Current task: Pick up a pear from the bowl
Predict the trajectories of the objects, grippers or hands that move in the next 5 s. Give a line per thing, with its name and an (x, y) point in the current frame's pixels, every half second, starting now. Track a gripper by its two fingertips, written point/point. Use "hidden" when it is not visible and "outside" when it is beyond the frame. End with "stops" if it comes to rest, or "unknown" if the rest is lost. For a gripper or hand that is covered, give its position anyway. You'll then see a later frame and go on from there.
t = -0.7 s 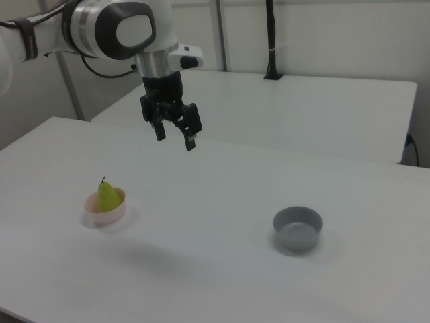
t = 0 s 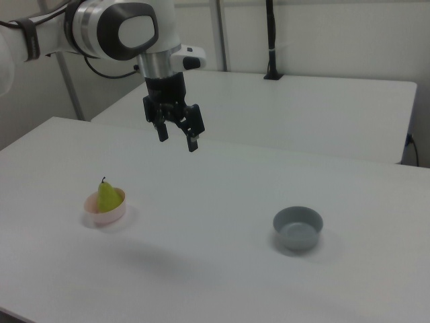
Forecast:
green pear: (109, 199) (109, 199) (109, 199) (109, 199) (109, 199) (109, 199) (108, 198) (108, 196) (116, 190) (138, 176) (160, 163)
gripper: (193, 149)/(166, 140) (178, 142)/(150, 136) (128, 130)/(98, 128) (106, 130)/(74, 130) (113, 155)/(82, 156) (118, 185)/(90, 189) (120, 200)/(93, 205) (119, 203)/(98, 207) (116, 184)/(95, 189) (114, 158)/(91, 162) (164, 164)/(141, 165)

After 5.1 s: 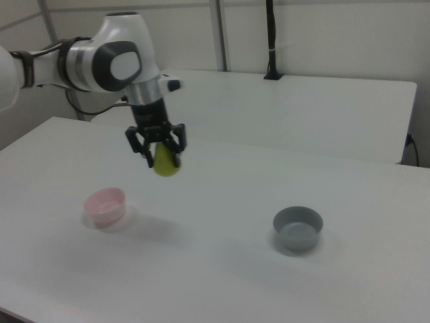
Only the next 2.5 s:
green pear: (165, 159) (175, 175) (185, 190) (188, 198) (189, 204) (190, 209)
gripper: (178, 166)/(155, 166) (193, 172)/(169, 172) (198, 196)/(175, 196) (199, 209)/(177, 210) (202, 215)/(178, 216) (204, 187)/(174, 187)

